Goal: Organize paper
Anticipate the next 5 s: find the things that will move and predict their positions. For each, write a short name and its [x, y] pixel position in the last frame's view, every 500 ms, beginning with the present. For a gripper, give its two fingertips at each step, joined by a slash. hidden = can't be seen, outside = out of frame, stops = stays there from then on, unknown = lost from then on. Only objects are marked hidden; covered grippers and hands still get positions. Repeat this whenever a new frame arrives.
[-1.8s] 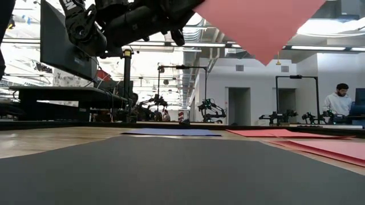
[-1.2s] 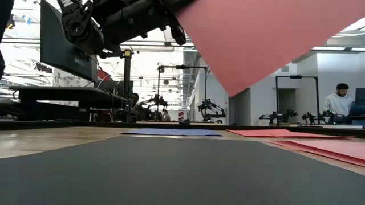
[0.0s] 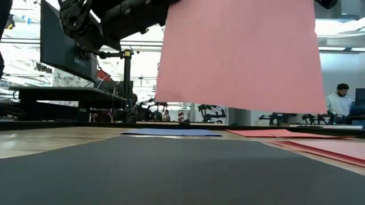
pink paper sheet: [241, 52] [288, 39] [305, 65] [319, 82] [332, 96] [337, 107] [337, 115] [336, 130] [339, 141] [337, 143] [334, 149]
robot's left gripper: outside outside outside [241, 5]/[241, 5] [231, 34]/[231, 34] [231, 35]/[231, 35] [229, 40]/[229, 40] [229, 39]/[229, 39] [221, 55]/[221, 55] [220, 56]/[220, 56] [181, 100]/[181, 100]
robot's right gripper: outside outside [350, 4]/[350, 4] outside outside outside outside outside outside outside outside

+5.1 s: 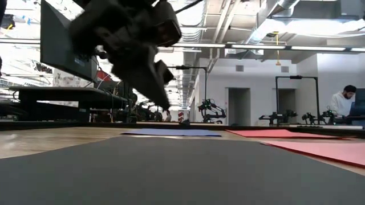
black paper stack: [180, 170] [180, 170] [180, 170] [179, 169] [169, 168] [154, 164] [139, 161] stops
robot's left gripper: [169, 106]/[169, 106] [126, 136]/[126, 136] [112, 150]/[112, 150] [102, 154]/[102, 154] [95, 155]/[95, 155] [98, 138]/[98, 138] [118, 85]/[118, 85] [136, 93]/[136, 93] [129, 118]/[129, 118] [132, 127]/[132, 127] [134, 134]/[134, 134]
robot's right gripper: outside outside outside outside outside outside [316, 76]/[321, 81] [230, 76]/[233, 78] [209, 116]/[210, 116] [213, 122]/[213, 122] [215, 132]/[215, 132]

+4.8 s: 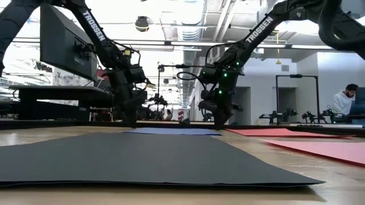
robot's left gripper: [132, 132]/[132, 132] [136, 134]/[136, 134] [140, 134]/[140, 134] [141, 134]/[141, 134] [143, 133]/[143, 133] [140, 132]/[140, 132] [139, 128]/[139, 128] [136, 120]/[136, 120] [128, 123]/[128, 123] [126, 121]/[126, 121] [125, 136]/[125, 136]
robot's right gripper: [216, 133]/[216, 133] [214, 132]/[214, 132] [210, 132]/[210, 132] [208, 132]/[208, 132] [206, 131]/[206, 131] [209, 131]/[209, 131] [214, 129]/[214, 129] [215, 108]/[215, 108] [205, 106]/[205, 106] [197, 103]/[197, 103] [195, 102]/[195, 102]

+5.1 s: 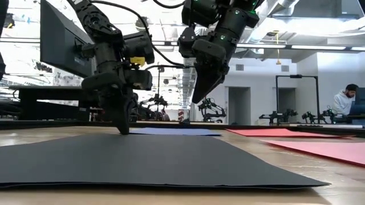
robot's left gripper: [125, 136]/[125, 136] [125, 135]/[125, 135] [128, 126]/[128, 126] [125, 132]/[125, 132] [126, 134]/[126, 134] [128, 134]/[128, 134] [128, 118]/[128, 118] [116, 121]/[116, 121] [116, 132]/[116, 132] [121, 138]/[121, 138] [122, 134]/[122, 134]
robot's right gripper: [195, 102]/[195, 102] [195, 102]/[195, 102] [194, 101]/[194, 101] [194, 101]/[194, 101] [193, 101]/[193, 101] [193, 101]/[193, 101] [197, 98]/[197, 98] [226, 125]/[226, 125] [224, 136]/[224, 136] [221, 136]/[221, 136] [219, 135]/[219, 135]

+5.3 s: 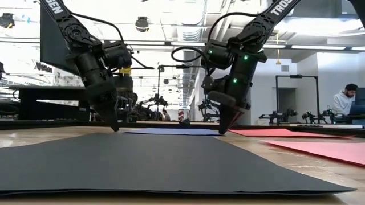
robot's left gripper: [117, 130]/[117, 130] [129, 104]/[129, 104] [171, 98]/[171, 98] [244, 126]/[244, 126] [259, 139]/[259, 139] [248, 154]/[248, 154] [261, 149]/[261, 149] [261, 145]/[261, 145] [257, 144]/[257, 144] [246, 78]/[246, 78] [217, 47]/[217, 47]
robot's right gripper: [223, 135]/[223, 135] [234, 106]/[234, 106] [289, 93]/[289, 93] outside outside outside outside outside outside outside outside

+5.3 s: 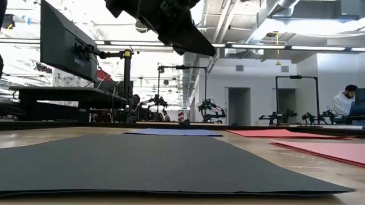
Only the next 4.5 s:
pink paper sheet: [336, 150] [336, 150] [336, 150] [335, 150] [331, 150] [326, 150] stops
pink paper stack: [335, 151] [335, 151] [335, 151] [334, 151] [330, 151] [325, 152] stops
robot's left gripper: [215, 53]/[215, 53] [214, 53]/[214, 53] [214, 53]/[214, 53] [214, 53]/[214, 53] [214, 53]/[214, 53] [212, 56]/[212, 56] [208, 59]/[208, 59] [222, 94]/[222, 94] [283, 118]/[283, 118] [306, 156]/[306, 156]

